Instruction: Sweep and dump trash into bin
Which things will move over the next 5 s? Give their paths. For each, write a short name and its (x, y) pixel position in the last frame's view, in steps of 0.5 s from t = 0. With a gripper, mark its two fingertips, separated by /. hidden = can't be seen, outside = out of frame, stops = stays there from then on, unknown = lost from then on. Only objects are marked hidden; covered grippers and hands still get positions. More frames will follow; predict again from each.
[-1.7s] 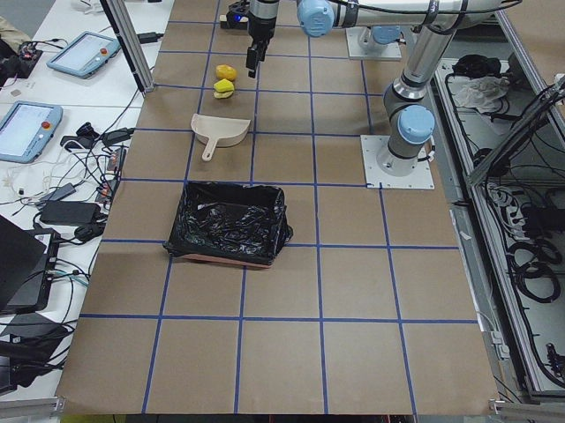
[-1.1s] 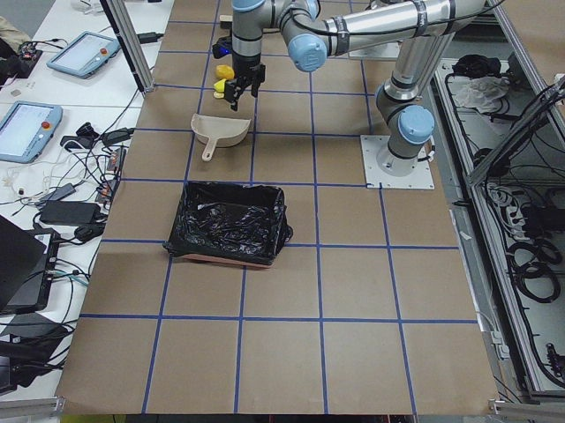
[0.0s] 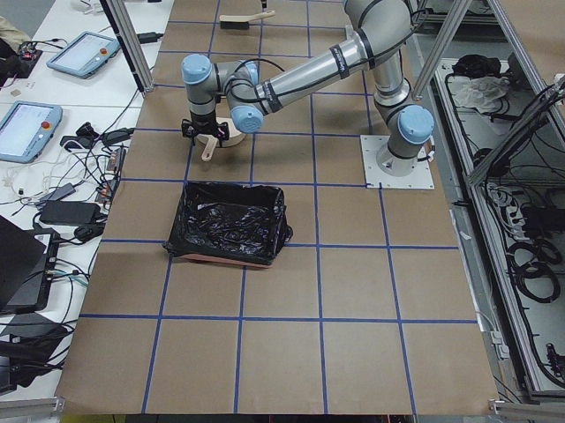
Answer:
hand brush with black bristles: (243, 20) (243, 20) (243, 20) (243, 20) (243, 20) (243, 20) (242, 19) (240, 21) (236, 33) (233, 45) (234, 56)
robot's left gripper: (197, 144)/(221, 146) (197, 152)/(221, 153) (199, 153)/(221, 153) (202, 154)/(220, 154) (205, 154)/(218, 154) stops
robot's right gripper: (265, 10)/(264, 0) (264, 20)/(264, 11) (265, 22)/(266, 14) (266, 23)/(266, 15) (265, 24)/(266, 17) (265, 23)/(266, 17) (265, 22)/(265, 20) (261, 21)/(262, 18) (255, 29)/(255, 27) (255, 48)/(256, 46) (258, 61)/(259, 58)

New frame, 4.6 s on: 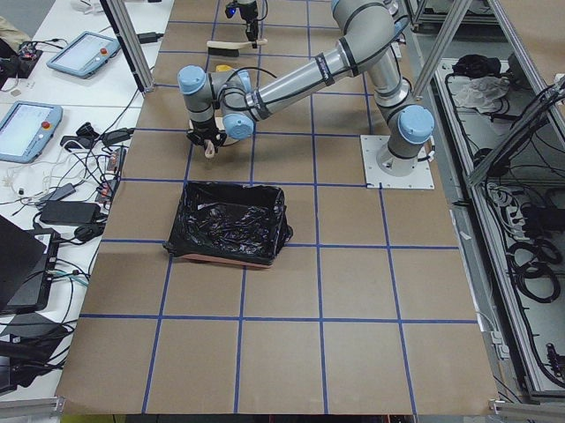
hand brush with black bristles: (232, 48) (235, 58) (234, 68) (233, 78) (232, 86) hidden hidden hidden hidden (231, 85) (228, 60)
robot's right gripper: (256, 52)/(257, 49) (258, 62)/(260, 60) (258, 74)/(259, 71) (252, 83)/(254, 81) (249, 92)/(251, 89) (252, 98)/(254, 96) (252, 108)/(254, 105) (251, 116)/(253, 114) (248, 112)/(251, 110) (254, 98)/(256, 96) (253, 77)/(256, 73)

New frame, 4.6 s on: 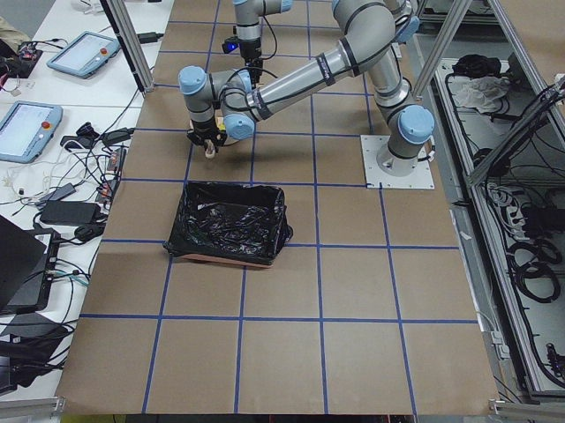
beige dustpan: (218, 130) (217, 131) (214, 125) (213, 130) (215, 154) (217, 177) (229, 200) (241, 211) (250, 214) (260, 217) (263, 220)
hand brush with black bristles: (231, 85) (228, 54) (228, 26) (233, 12) (238, 10) (242, 9) (244, 10) (244, 12) (243, 14) stops
orange-yellow potato-shaped item: hidden hidden hidden hidden hidden (200, 172) (208, 190) (219, 201) (230, 201) (242, 202) (246, 204)
yellow-green sponge: (222, 124) (222, 125) (222, 119) (222, 115) hidden hidden (255, 201) (258, 203) (262, 205) (266, 208) (266, 210)
pale yellow curved piece: hidden hidden hidden (225, 120) hidden hidden (261, 205) (264, 207) (269, 209) (273, 211) (274, 213)
robot's left gripper: (209, 151)/(217, 151) (208, 151)/(217, 151) (209, 150)/(218, 149) (211, 147)/(221, 145) (218, 163)/(229, 161) (234, 205)/(244, 200) (244, 235)/(256, 231) (246, 252)/(258, 250) (249, 256)/(262, 255) (244, 246)/(256, 246) (236, 241)/(249, 242)
robot's right gripper: (255, 95)/(257, 93) (252, 69)/(255, 65) (252, 30)/(254, 27) (257, 12)/(258, 9) (262, 9)/(263, 6) (265, 9)/(265, 7) (267, 14)/(267, 11) (267, 16)/(267, 14) stops

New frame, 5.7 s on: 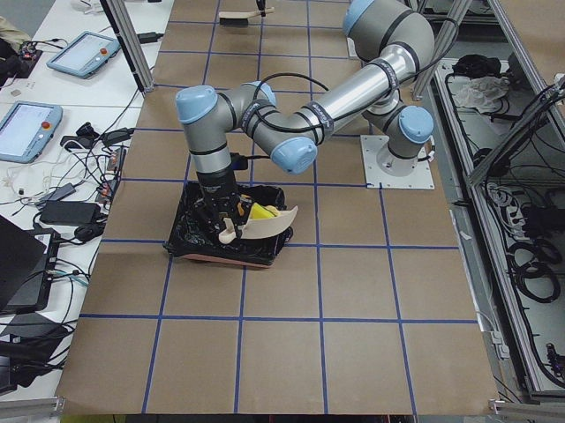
beige dustpan: (259, 224) (255, 222) (250, 212) (240, 183) (229, 154) (221, 131) (218, 126) (218, 129) (218, 133) stops
orange-yellow potato-shaped item: (242, 208) hidden hidden hidden hidden (229, 210) stops
pale yellow curved piece: (268, 214) (263, 213) (259, 213) (257, 215) stops
robot's left gripper: (228, 237)/(240, 237) (221, 231)/(233, 231) (219, 227)/(231, 227) (213, 208)/(224, 210) (205, 169)/(216, 171) (205, 152)/(215, 153) (205, 146)/(214, 146) (205, 149)/(213, 150) (206, 149)/(214, 149) (203, 147)/(221, 147) (204, 136)/(221, 134)
robot's right gripper: (264, 19)/(264, 17) (264, 20)/(265, 18) (265, 21)/(265, 18) (264, 21)/(265, 18) (263, 19)/(264, 13) (262, 4)/outside outside outside outside stops

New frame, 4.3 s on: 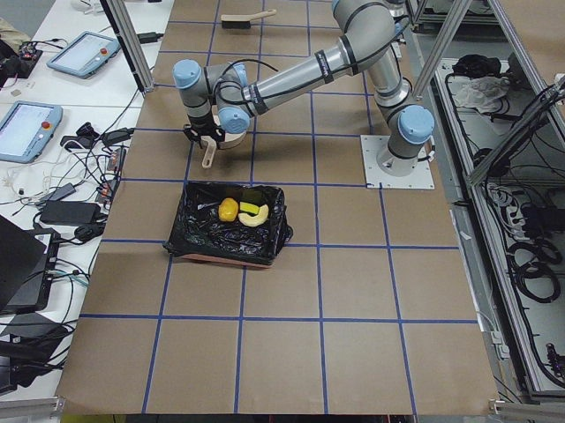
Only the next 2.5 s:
robot's left gripper: (204, 148)/(219, 148) (203, 142)/(220, 142) (208, 114)/(223, 111) (226, 79)/(246, 70) (250, 68)/(259, 51) (262, 66)/(265, 48)

